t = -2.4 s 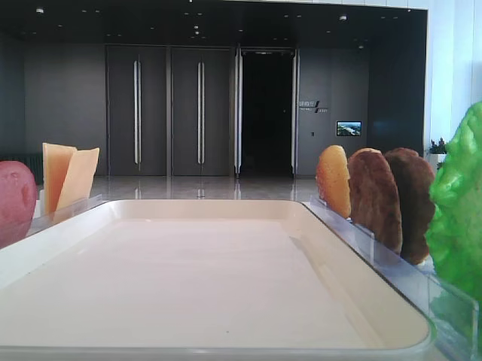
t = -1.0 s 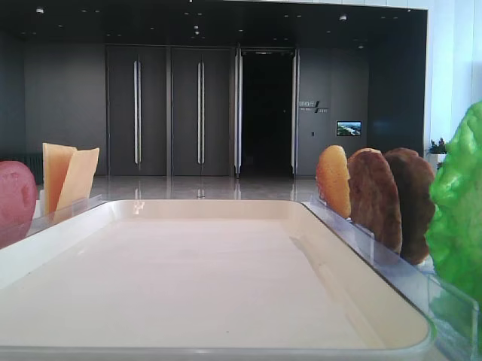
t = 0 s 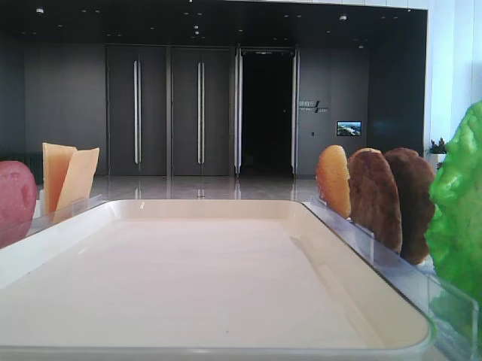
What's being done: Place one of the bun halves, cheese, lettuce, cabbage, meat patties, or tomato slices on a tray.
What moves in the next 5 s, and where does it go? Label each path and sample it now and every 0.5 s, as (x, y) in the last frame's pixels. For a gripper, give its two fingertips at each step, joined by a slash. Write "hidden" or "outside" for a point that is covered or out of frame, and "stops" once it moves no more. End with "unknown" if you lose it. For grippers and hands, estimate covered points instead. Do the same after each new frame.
robot's left gripper: outside outside outside outside outside outside outside outside outside outside (18, 41)/(30, 20)

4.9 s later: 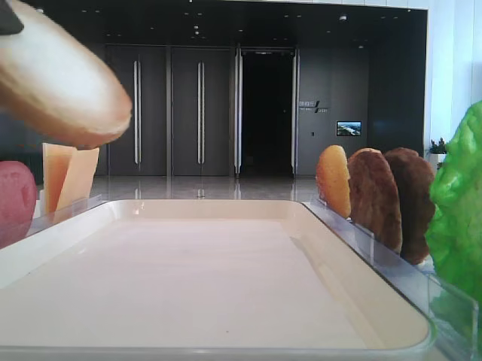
toasted bottom bun half: (53, 75) (118, 120) (154, 159) (163, 185) (174, 202) (181, 210) (197, 232) (197, 234) (196, 234) (193, 238) (186, 246)
robot's left gripper: outside/(10, 20) (82, 93)/(91, 71) (127, 126)/(139, 108) (133, 154)/(146, 137) (138, 165)/(151, 148) (152, 176)/(166, 160) (170, 191)/(183, 175) (170, 195)/(183, 179) (169, 197)/(182, 181) (164, 201)/(177, 186) (163, 204)/(176, 189)

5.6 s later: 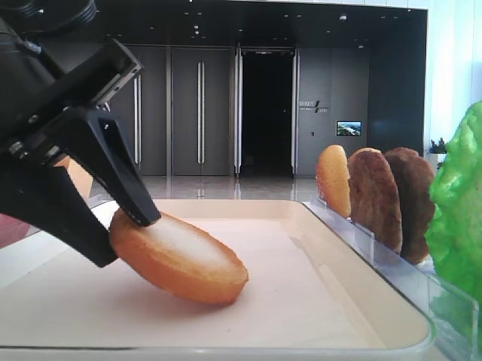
toasted bottom bun half: (178, 256) (172, 271) (166, 287) stops
robot's left gripper: (130, 234)/(162, 202) (104, 255)/(158, 206) (87, 268)/(152, 211) (105, 217)/(164, 158) (133, 107)/(178, 68) (70, 80)/(127, 59) outside/(13, 70) outside outside outside outside

